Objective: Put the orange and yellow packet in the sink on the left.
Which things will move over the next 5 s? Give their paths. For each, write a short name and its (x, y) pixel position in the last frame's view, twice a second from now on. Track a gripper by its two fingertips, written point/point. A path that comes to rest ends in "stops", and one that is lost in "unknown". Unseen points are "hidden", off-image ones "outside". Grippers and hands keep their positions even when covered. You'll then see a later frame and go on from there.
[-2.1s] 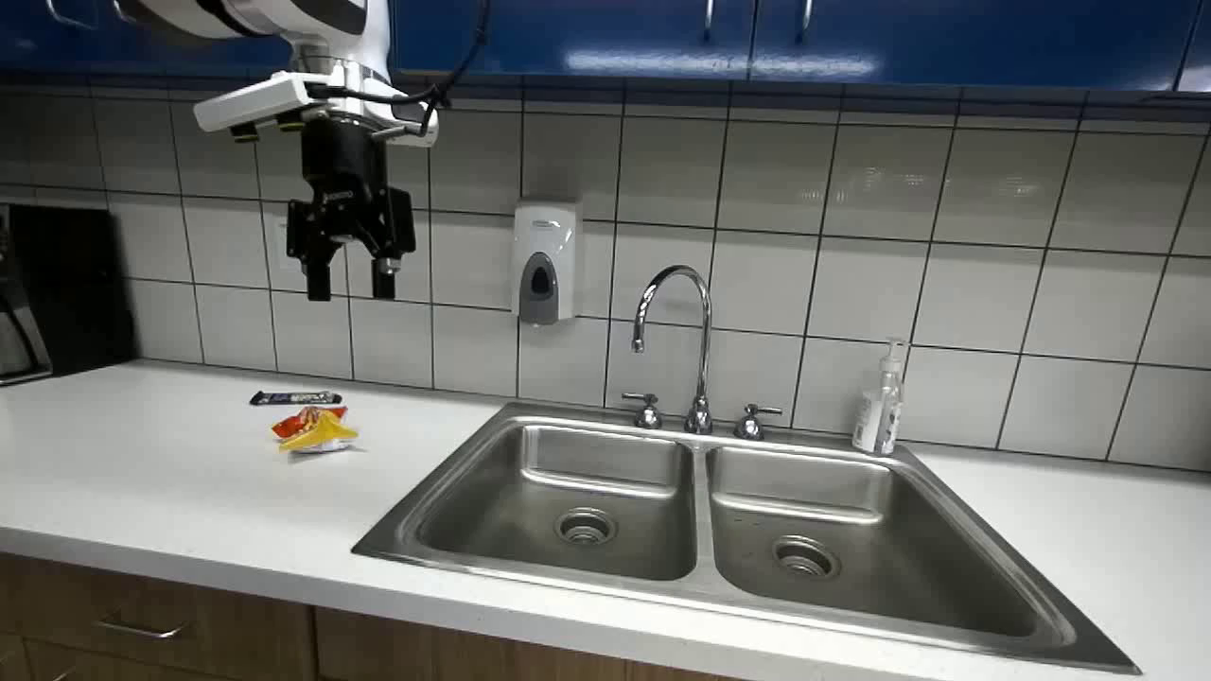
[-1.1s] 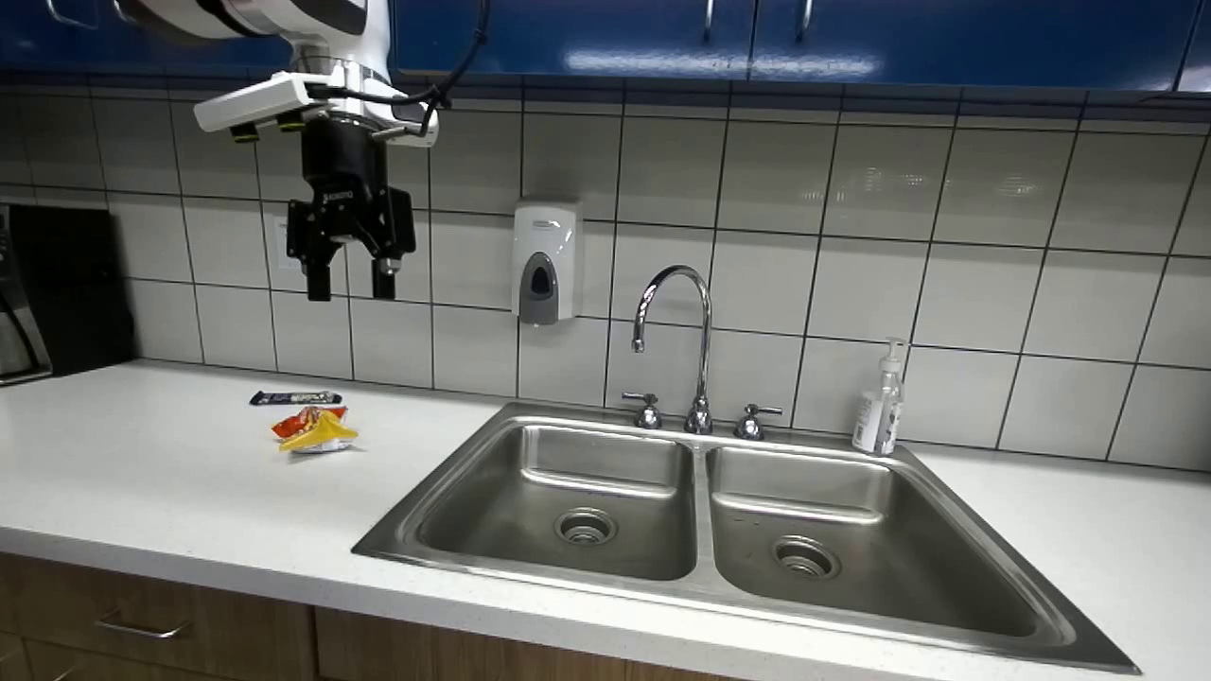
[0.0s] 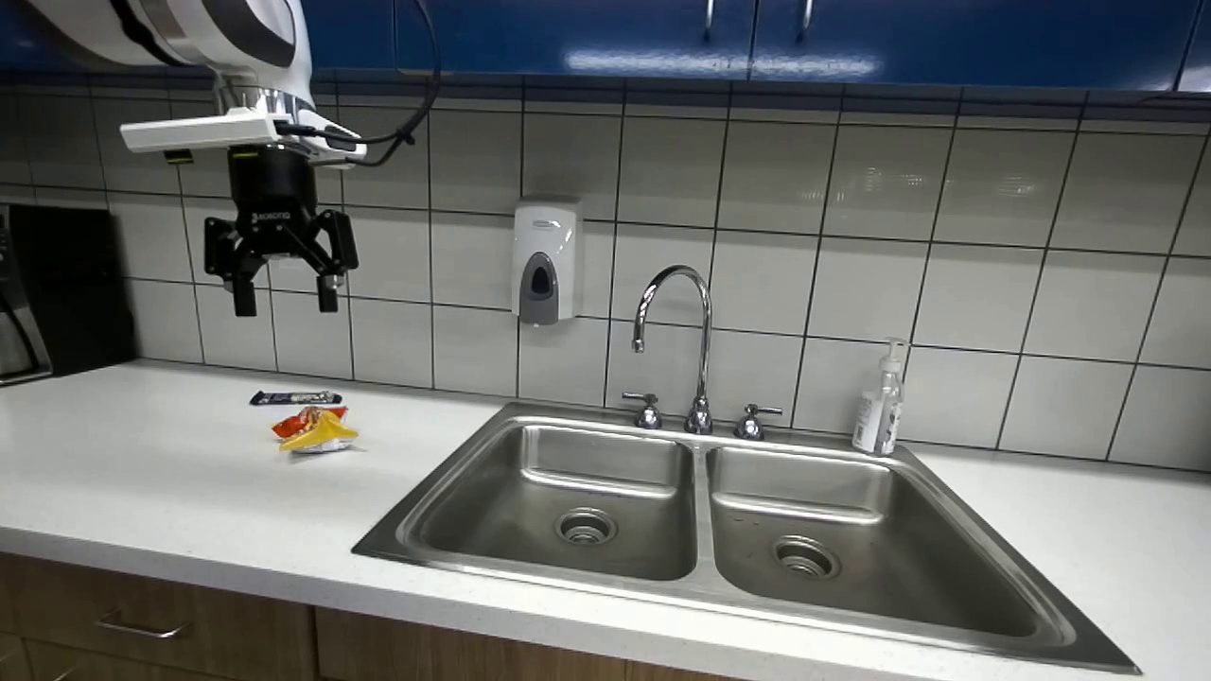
gripper: (330, 312)/(251, 317) (328, 336)/(249, 341) (332, 357)/(253, 363) (330, 358)/(254, 369) (325, 367)/(253, 379) (317, 384)/(247, 397) (319, 391)/(251, 404) (325, 396)/(259, 408) (336, 402)/(272, 413) (340, 411)/(278, 423) (342, 415)/(282, 426)

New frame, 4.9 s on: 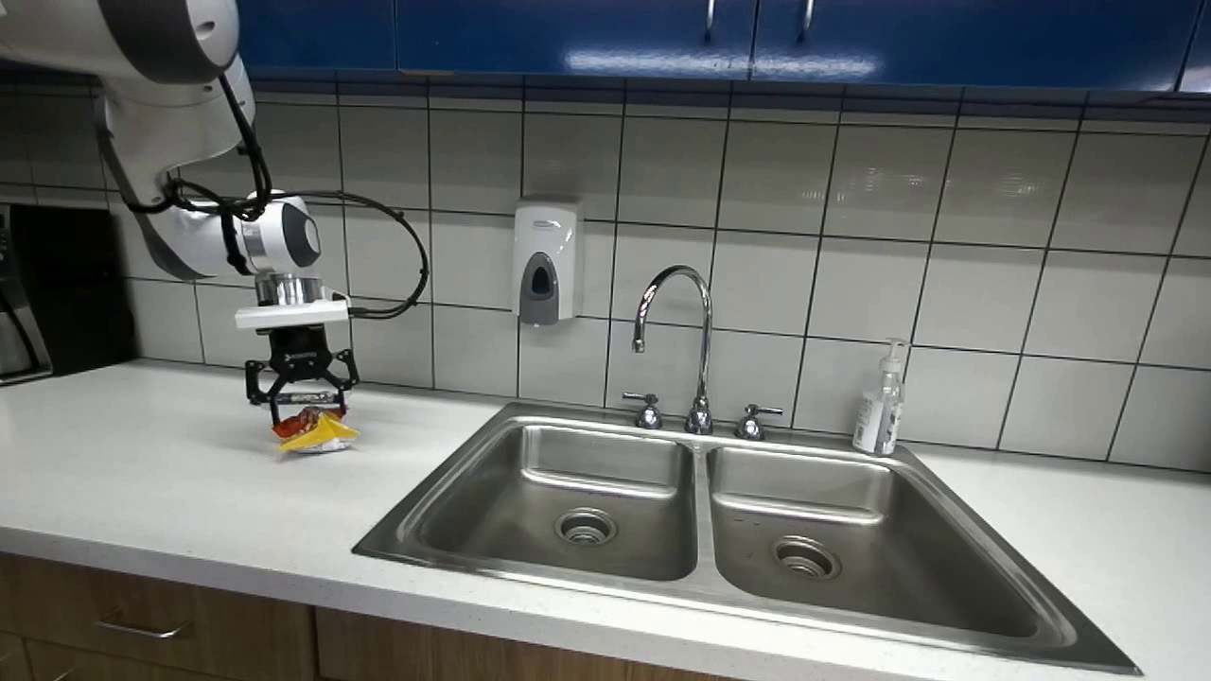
orange and yellow packet: (314, 429) (312, 431) (312, 431) (313, 426) (324, 395) (347, 381) (371, 367) (414, 365) (465, 377) (496, 400) (513, 430)
gripper: (342, 414)/(281, 425) (331, 428)/(298, 435) (316, 432)/(315, 432) (317, 428)/(317, 429) (328, 398)/(328, 398) (341, 377)/(341, 377) (368, 364)/(367, 364) (417, 363)/(416, 363) (471, 375)/(471, 376) (501, 400)/(500, 400) (520, 430)/(519, 430)

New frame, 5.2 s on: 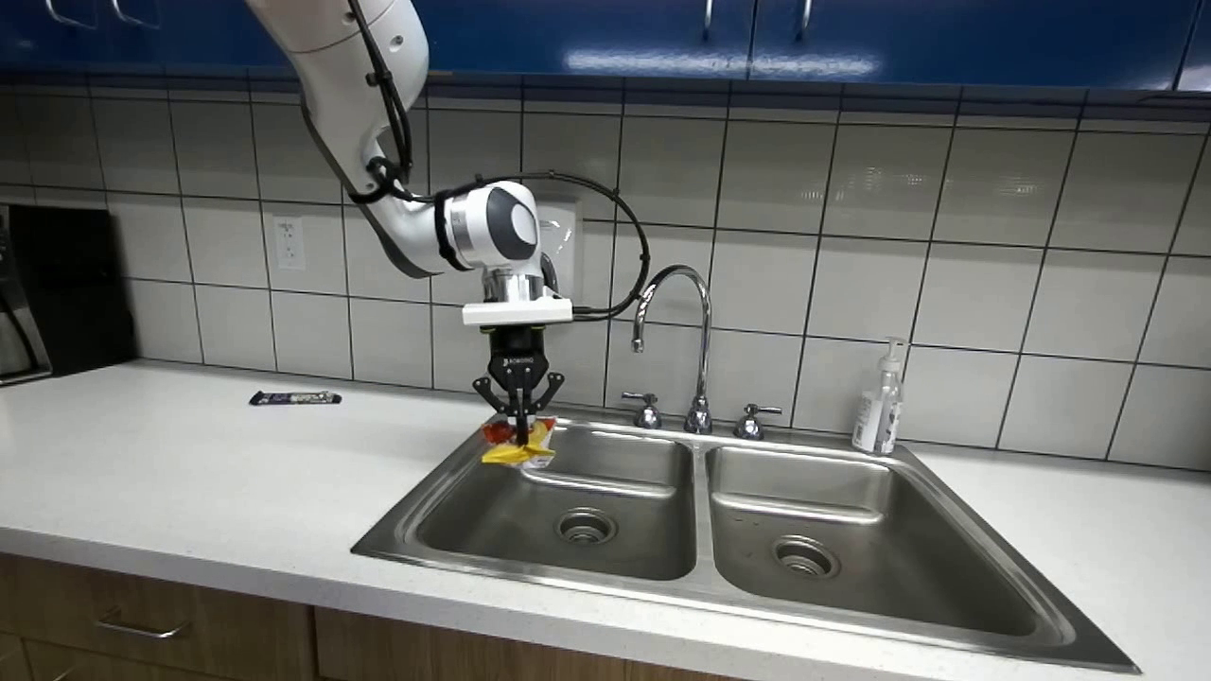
orange and yellow packet: (518, 443) (521, 473) (521, 505) (518, 536) (514, 557) stops
gripper: (525, 444)/(524, 444) (531, 478)/(530, 478) (530, 505)/(530, 505) (527, 541)/(527, 541) (525, 570)/(524, 570) (525, 577)/(524, 577) (545, 566)/(516, 568) (579, 517)/(522, 523) (587, 474)/(529, 481) (569, 456)/(503, 460) (530, 466)/(453, 466)

